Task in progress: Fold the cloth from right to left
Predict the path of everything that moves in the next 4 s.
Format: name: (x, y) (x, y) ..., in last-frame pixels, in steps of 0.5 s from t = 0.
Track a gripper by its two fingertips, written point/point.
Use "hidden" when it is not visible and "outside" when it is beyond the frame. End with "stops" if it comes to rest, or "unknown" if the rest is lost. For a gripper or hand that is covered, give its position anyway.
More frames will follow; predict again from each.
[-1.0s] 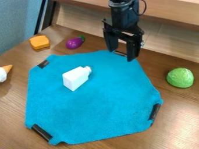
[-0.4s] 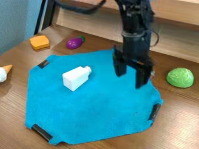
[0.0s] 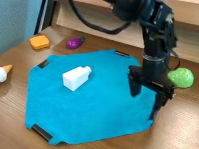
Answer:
blue cloth with black tabs: (91, 97) (91, 97) (92, 98) (96, 99) (99, 99) (94, 92) (91, 88) (89, 90) (87, 92)
white bottle: (76, 78) (76, 78) (81, 80) (92, 83) (102, 86) hidden hidden hidden hidden
black robot gripper: (135, 95)/(156, 110) (140, 106)/(158, 115) (147, 108)/(155, 112) (142, 93)/(148, 96) (136, 78)/(141, 80) (101, 66)/(105, 67) (78, 59)/(83, 60) (71, 59)/(81, 61) (64, 59)/(79, 62)

